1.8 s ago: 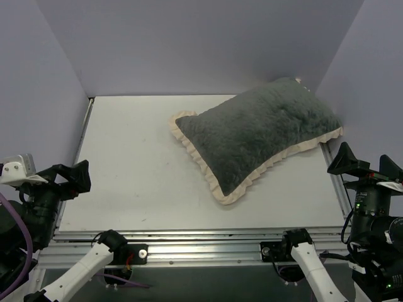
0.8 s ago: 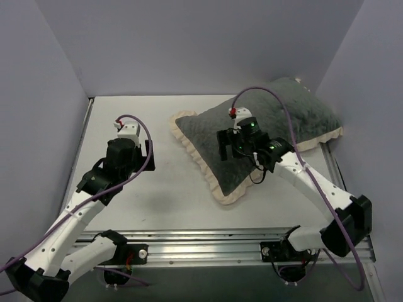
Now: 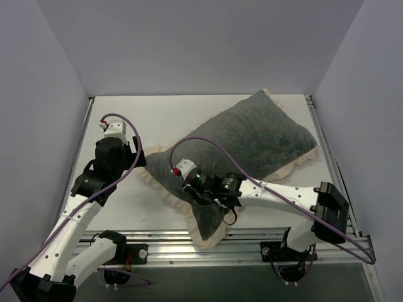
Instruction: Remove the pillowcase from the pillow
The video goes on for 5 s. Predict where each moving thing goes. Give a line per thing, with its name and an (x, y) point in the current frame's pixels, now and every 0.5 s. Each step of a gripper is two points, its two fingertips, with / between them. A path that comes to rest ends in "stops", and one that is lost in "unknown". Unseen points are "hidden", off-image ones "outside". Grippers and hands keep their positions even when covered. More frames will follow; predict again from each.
white pillow: (230, 154) (220, 164) (207, 156) (201, 153) (200, 153) (206, 146) (225, 115) (218, 137) (213, 154) (213, 155) (218, 163)
grey and white ruffled pillowcase: (230, 157) (220, 165) (207, 158) (201, 155) (201, 155) (206, 148) (225, 115) (218, 138) (212, 156) (213, 157) (218, 165)
robot's left gripper: (120, 155)/(143, 152) (148, 149)/(169, 147) (167, 176)/(186, 173) (153, 153)/(175, 151) (160, 150)/(179, 145) (166, 158)/(183, 151) (192, 143)/(209, 136) (164, 169)/(181, 163) (153, 154)/(174, 151) (176, 137)/(195, 135) (193, 184)/(213, 186)
robot's right gripper: (196, 195)/(197, 194) (227, 164)/(247, 160) (222, 153)/(239, 153) (239, 128)/(257, 131) (220, 127)/(232, 131) (209, 127)/(209, 127) (210, 98)/(210, 98) (193, 157)/(204, 149) (221, 154)/(241, 149) (234, 162)/(254, 161) (245, 155)/(266, 155)

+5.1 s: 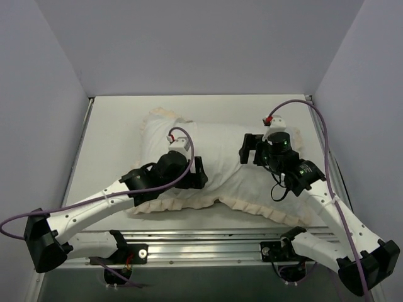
white pillow: (220, 165) (218, 165) (218, 165) (217, 164) (220, 168) (231, 178) (233, 178) (235, 176) (235, 174) (242, 178) (251, 181)
grey and white ruffled pillowcase: (219, 167) (217, 167) (217, 167) (217, 166) (220, 170) (230, 180) (233, 180) (234, 178) (235, 176) (241, 180) (250, 183)
robot's left gripper: (187, 177)/(207, 179) (146, 137)/(168, 132) (146, 141)/(168, 138) (157, 136)/(178, 137) (154, 131)/(173, 131) (147, 143)/(160, 139) (167, 163)/(177, 155) (183, 134)/(186, 124) (185, 128)/(187, 125) (187, 135)/(188, 134) (186, 138)/(187, 137)
robot's right gripper: (241, 152)/(262, 150) (194, 130)/(216, 122) (182, 141)/(193, 136) (190, 142)/(190, 142) (191, 144)/(191, 143) (208, 151)/(208, 151) (211, 149)/(211, 149) (207, 141)/(207, 141) (196, 141)/(213, 134) (173, 134)/(192, 125) (199, 144)/(199, 144)

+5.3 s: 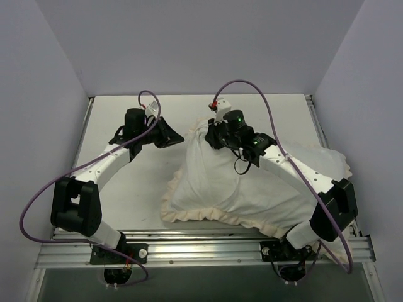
white pillow: (257, 182) (256, 183) (256, 184) (256, 185) (256, 185) (255, 181) (252, 174) (248, 168) (253, 170) (261, 175) (261, 175)
grey and white ruffled pillowcase: (256, 184) (256, 185) (255, 186) (255, 187) (254, 187) (254, 184) (251, 179) (247, 174) (253, 175) (262, 179) (261, 179)
robot's left gripper: (183, 140)/(184, 139) (177, 136)/(186, 130) (186, 137)/(194, 135) (190, 143)/(195, 142) (188, 147)/(188, 147) (193, 150)/(193, 150) (186, 154)/(186, 154) (172, 142)/(172, 142) (153, 150)/(161, 148) (139, 143)/(157, 138) (159, 169)/(173, 161)
robot's right gripper: (206, 138)/(206, 138) (204, 139)/(204, 138) (202, 142)/(202, 142) (201, 144)/(201, 144) (199, 151)/(199, 151) (204, 137)/(204, 137) (203, 126)/(204, 125) (215, 106)/(215, 105) (214, 107)/(214, 107) (212, 113)/(213, 113) (213, 112)/(213, 112)

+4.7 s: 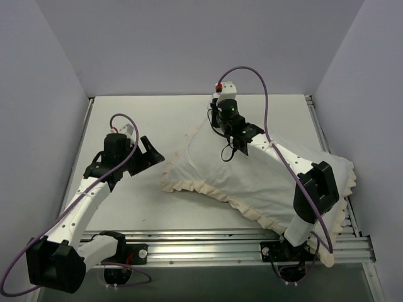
white pillow: (261, 175) (261, 175) (261, 175) (261, 175) (261, 175) (261, 175) (260, 174) (258, 170) (245, 171) (235, 173) (233, 175)
grey and white ruffled pillowcase: (261, 179) (261, 179) (261, 179) (261, 179) (261, 179) (261, 179) (260, 178) (260, 178) (249, 180) (239, 179) (240, 181)
robot's left gripper: (148, 165)/(164, 157) (166, 163)/(181, 157) (183, 162)/(197, 158) (182, 168)/(196, 164) (184, 172)/(198, 168) (183, 168)/(199, 163) (190, 165)/(190, 165) (177, 172)/(177, 172) (178, 178)/(193, 173) (156, 175)/(175, 171) (151, 155)/(171, 153)
robot's right gripper: (213, 112)/(213, 112) (212, 112)/(213, 112) (205, 116)/(218, 114) (193, 134)/(214, 127) (206, 143)/(211, 141) (208, 142)/(209, 142) (210, 140)/(210, 140) (221, 126)/(221, 126) (200, 125)/(200, 125) (182, 139)/(196, 128) (240, 148)/(262, 148)

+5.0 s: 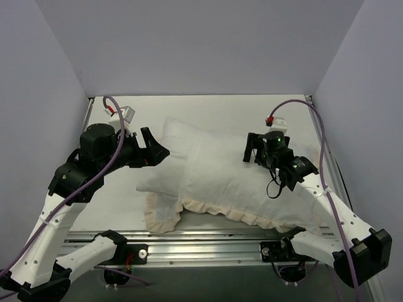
white pillow: (233, 175) (233, 174) (233, 175) (233, 175) (224, 170) (216, 156) (199, 145) (196, 141) (194, 141) (199, 130) (195, 144)
grey and white ruffled pillowcase: (241, 181) (241, 180) (241, 180) (241, 181) (236, 179) (240, 173) (228, 171) (229, 169) (227, 170) (231, 151) (234, 146)
robot's left gripper: (150, 153)/(169, 152) (151, 151)/(170, 147) (165, 144)/(180, 135) (176, 142)/(176, 142) (166, 133)/(166, 133) (151, 119)/(151, 119) (162, 97)/(162, 97) (158, 93)/(158, 93) (151, 96)/(152, 96) (135, 96)/(135, 96) (147, 159)/(158, 152)
robot's right gripper: (246, 152)/(267, 153) (234, 137)/(252, 136) (213, 134)/(232, 129) (189, 140)/(208, 135) (215, 140)/(215, 140) (245, 131)/(246, 131) (200, 135)/(222, 133) (179, 161)/(200, 157) (190, 167)/(190, 167) (250, 151)/(250, 151) (243, 151)/(256, 152)

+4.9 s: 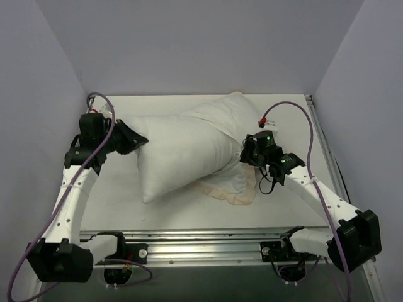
white pillow: (195, 143) (195, 150) (199, 156) (206, 157) (199, 163) (196, 165) (193, 166) (188, 164) (183, 161) (180, 156) (185, 156)
grey and white ruffled pillowcase: (234, 146) (236, 146) (241, 144) (246, 140) (242, 160) (247, 162) (245, 163) (239, 162) (233, 157) (229, 151) (237, 151)
robot's left gripper: (146, 141)/(148, 140) (135, 152)/(153, 147) (157, 147)/(174, 145) (173, 156)/(173, 156) (162, 148)/(162, 148) (146, 154)/(146, 154) (140, 141)/(151, 138) (170, 151)/(190, 164) (184, 167)/(197, 177) (191, 163)/(191, 163) (193, 158)/(193, 158)
robot's right gripper: (243, 155)/(252, 156) (230, 138)/(250, 134) (198, 124)/(216, 114) (182, 140)/(191, 131) (223, 115)/(223, 115) (245, 119)/(246, 119) (230, 119)/(249, 118) (217, 155)/(234, 153) (216, 140)/(233, 138) (219, 156)/(236, 151) (209, 163)/(220, 159)

